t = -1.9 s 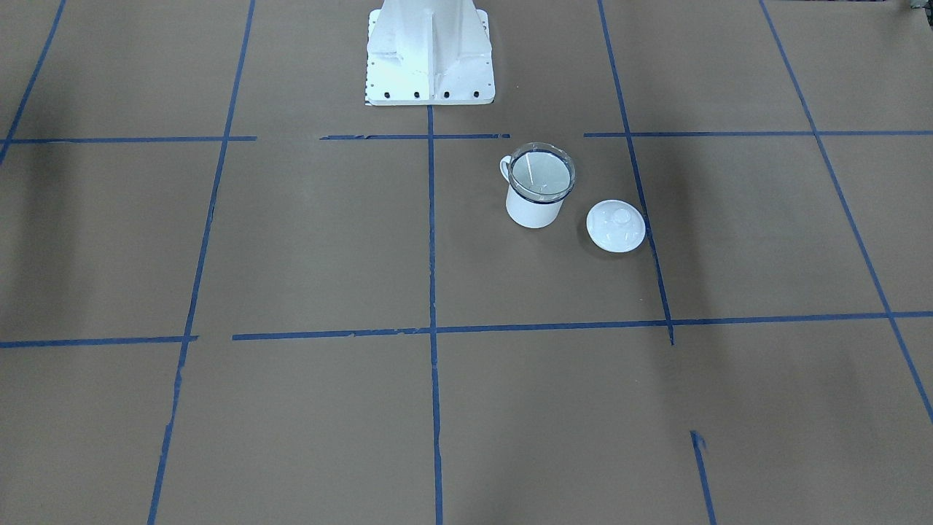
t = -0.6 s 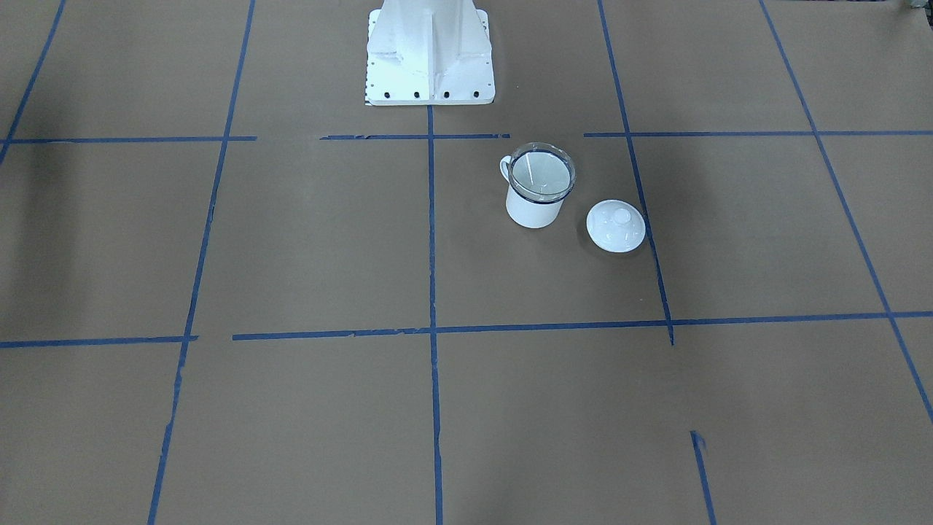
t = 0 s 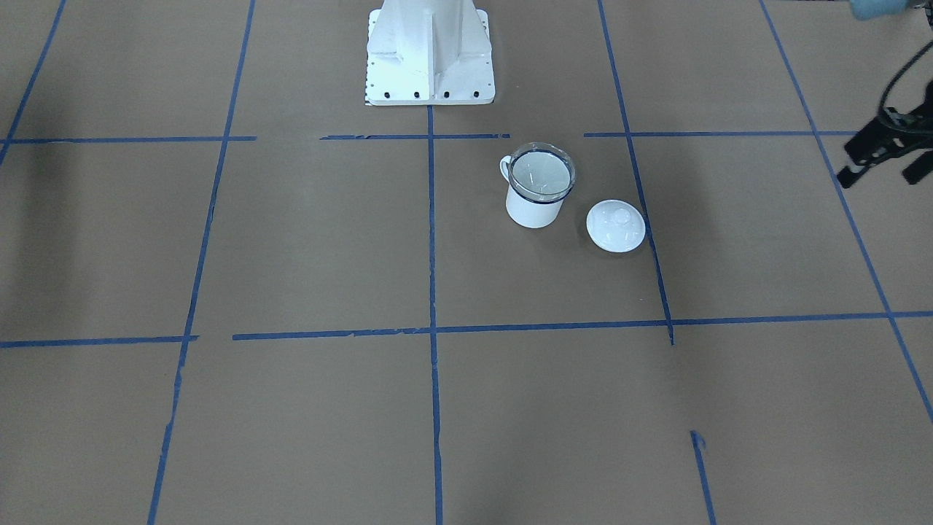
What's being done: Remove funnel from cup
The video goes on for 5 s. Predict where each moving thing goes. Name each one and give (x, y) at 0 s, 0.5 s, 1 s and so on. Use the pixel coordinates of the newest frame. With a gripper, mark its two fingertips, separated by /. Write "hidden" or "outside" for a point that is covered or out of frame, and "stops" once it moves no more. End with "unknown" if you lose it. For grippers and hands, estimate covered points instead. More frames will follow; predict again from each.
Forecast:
clear plastic funnel: (541, 176) (541, 176) (541, 176) (541, 176) (541, 176) (541, 176) (542, 176) (554, 165) (579, 144) (599, 204) (619, 265)
robot's left gripper: (909, 183)/(847, 185) (723, 166)/(665, 169) (619, 152)/(563, 155) (574, 158)/(521, 162) (543, 168)/(493, 175) (537, 174)/(491, 182) (522, 183)/(507, 185) (517, 160)/(514, 161) (545, 143)/(541, 144) (568, 195)/(565, 196) (599, 279)/(596, 281)

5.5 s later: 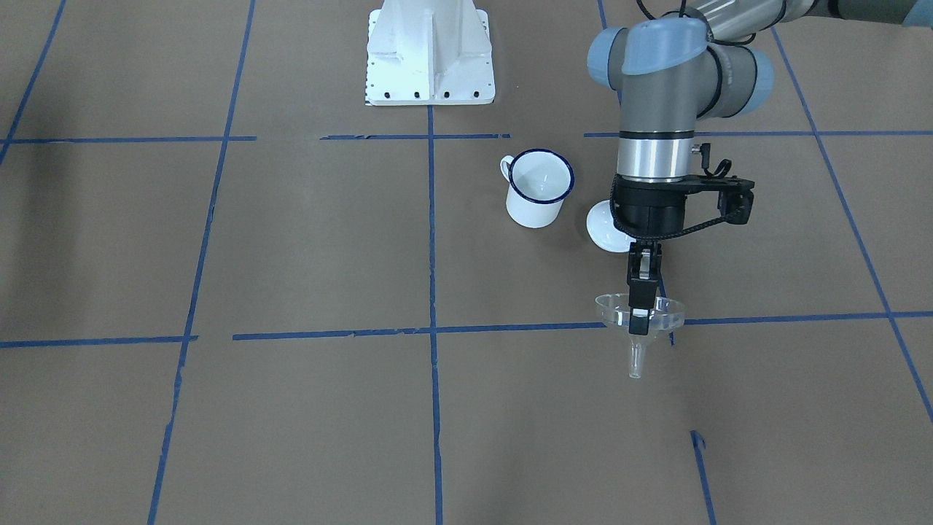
clear plastic funnel: (639, 322) (626, 336) (613, 349) (613, 355) (613, 361) (613, 365) (610, 368) stops
robot's left gripper: (638, 330)/(637, 332) (614, 339)/(615, 341) (614, 354)/(614, 355) (619, 371)/(620, 373) (618, 373)/(618, 374) (613, 370)/(612, 371) (603, 355)/(599, 367) (596, 341)/(583, 358) (628, 298)/(607, 310) (658, 251)/(620, 263) (668, 236)/(621, 245)

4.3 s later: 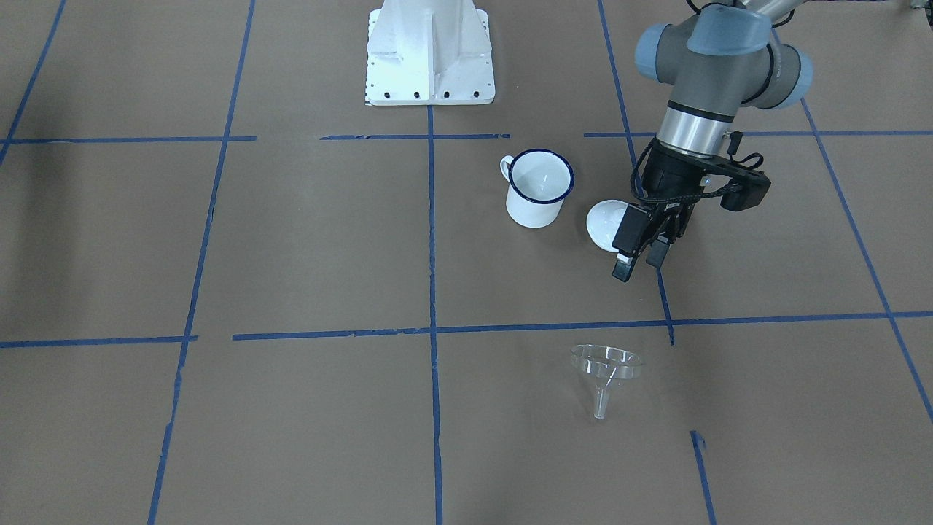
robot's left gripper: (652, 268)/(620, 280) (665, 240)/(620, 250) (646, 224)/(600, 232) (637, 215)/(592, 221) (641, 217)/(597, 224) (642, 222)/(603, 229) (633, 226)/(611, 230) (632, 225)/(617, 228) (632, 216)/(627, 217) (646, 216)/(611, 222) (646, 218)/(609, 226)

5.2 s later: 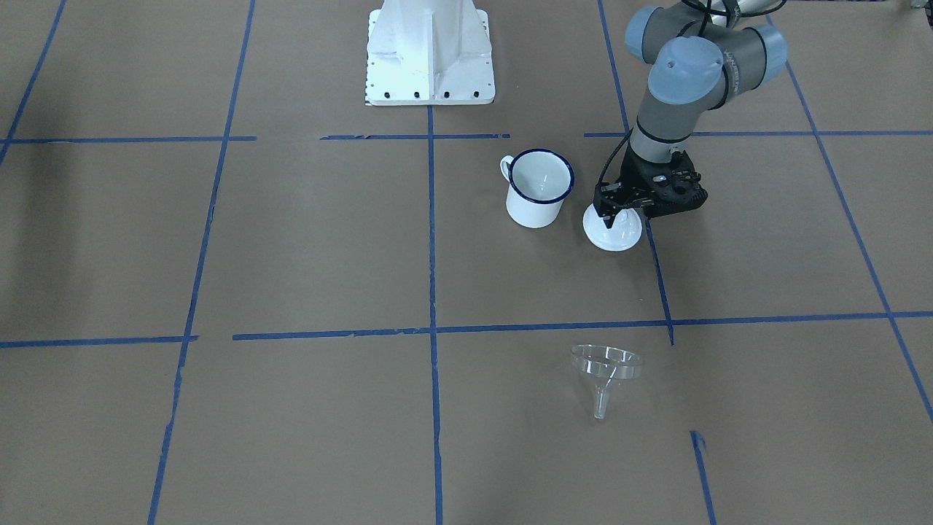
robot's left gripper: (645, 218)/(609, 225) (643, 218)/(608, 225) (642, 218)/(608, 225) (641, 221)/(607, 227) (639, 222)/(606, 228) (639, 221)/(606, 227) (639, 221)/(606, 226) (636, 221)/(607, 226) (630, 220)/(608, 223) (627, 218)/(610, 221) (630, 202)/(612, 204)

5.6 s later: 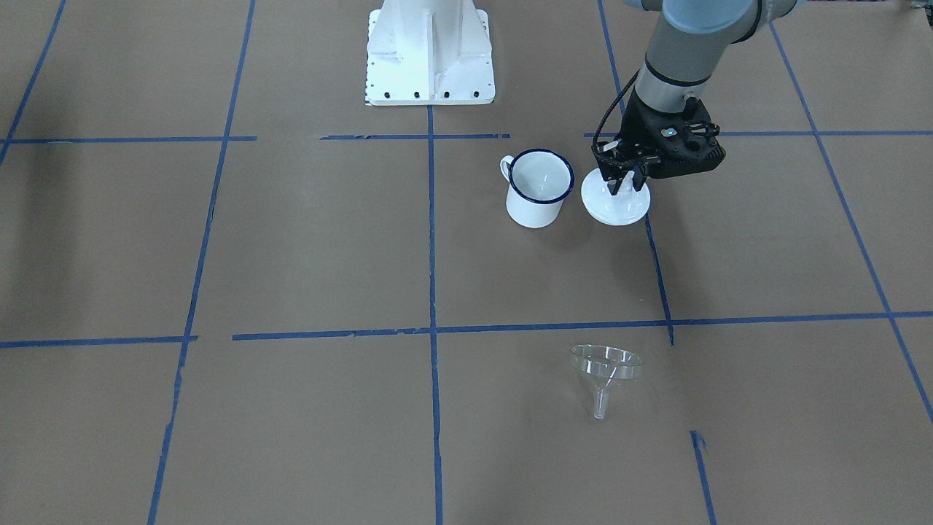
white round lid: (615, 197) (587, 186) (559, 175) (541, 168) stops
robot's left gripper: (635, 190)/(615, 193) (595, 169)/(576, 173) (564, 156)/(545, 161) (559, 159)/(541, 164) (562, 161)/(543, 165) (566, 160)/(539, 167) (577, 153)/(528, 165) (583, 158)/(531, 167) (698, 200)/(638, 205) (887, 228)/(818, 225) outside

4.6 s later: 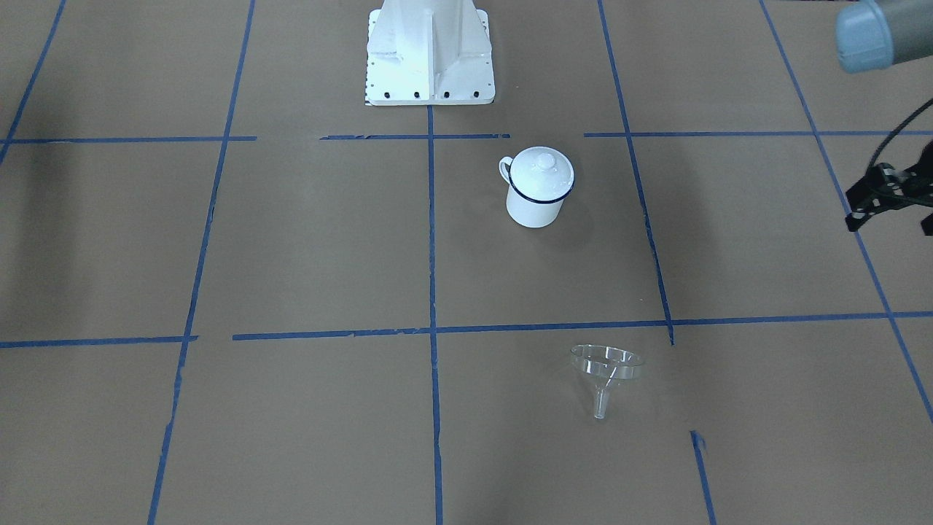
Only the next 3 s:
robot's left gripper: (918, 231)/(848, 227) outside outside outside stops

